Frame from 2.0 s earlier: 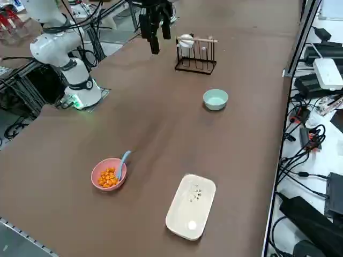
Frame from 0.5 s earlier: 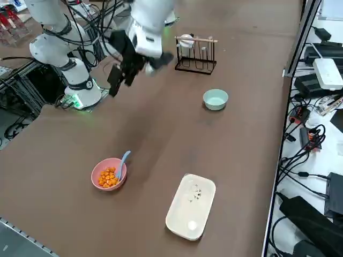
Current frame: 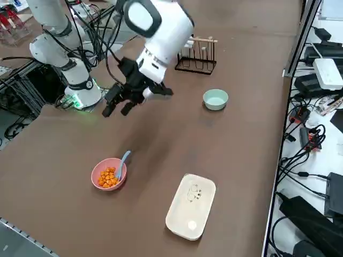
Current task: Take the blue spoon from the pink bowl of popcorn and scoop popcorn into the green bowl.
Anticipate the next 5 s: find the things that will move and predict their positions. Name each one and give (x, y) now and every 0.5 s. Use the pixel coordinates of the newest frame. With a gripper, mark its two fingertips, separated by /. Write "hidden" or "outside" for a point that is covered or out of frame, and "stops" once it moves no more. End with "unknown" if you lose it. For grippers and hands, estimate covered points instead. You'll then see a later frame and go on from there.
blue spoon: (122, 167) (122, 167) (122, 167) (122, 167) (122, 167) (122, 167) (122, 167) (121, 166) (120, 166) (118, 165) (122, 158)
small clump of orange popcorn: (114, 179) (114, 179) (114, 179) (114, 179) (114, 179) (114, 179) (114, 179) (114, 179) (113, 179) (112, 178) (116, 171)
gripper: (105, 115)/(123, 115) (111, 128)/(128, 135) (120, 130)/(134, 138) (120, 139)/(133, 148) (120, 143)/(133, 152) (119, 149)/(131, 156) (119, 152)/(128, 157) (120, 155)/(123, 157) (120, 155)/(122, 156) (119, 154)/(121, 155) (120, 146)/(121, 148)

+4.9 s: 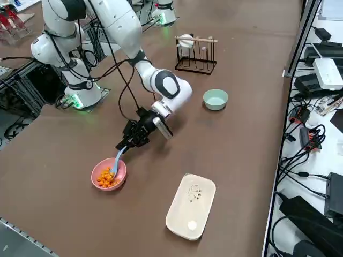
blue spoon: (117, 162) (138, 144) (160, 126) (179, 109) (192, 91) (204, 73) (210, 73) (212, 77) (214, 80) (213, 78) (198, 89)
small clump of orange popcorn: (110, 175) (133, 157) (156, 139) (177, 121) (191, 103) (204, 84) (210, 86) (212, 95) (214, 101) (214, 99) (214, 98)
gripper: (119, 149)/(120, 150) (129, 136)/(131, 137) (154, 118)/(155, 120) (179, 91)/(180, 93) (192, 72)/(193, 73) (202, 59)/(203, 60) (208, 55)/(209, 57) (212, 65)/(212, 66) (210, 70)/(211, 71) (210, 66)/(211, 66) (198, 69)/(199, 70)

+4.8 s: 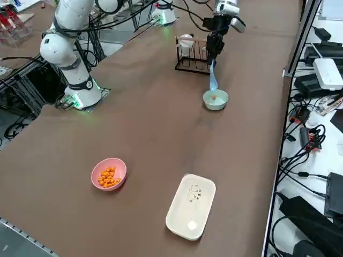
blue spoon: (213, 77) (183, 102) (154, 127) (124, 153) (123, 158) (121, 162) (120, 165) stops
gripper: (209, 66)/(210, 66) (185, 79)/(186, 80) (154, 111)/(155, 113) (127, 137)/(129, 138) (108, 152)/(110, 153) (108, 144)/(121, 150) (118, 125)/(136, 131) (135, 101)/(154, 101) (155, 74)/(172, 65) (166, 43)/(181, 31) (164, 45)/(178, 34)

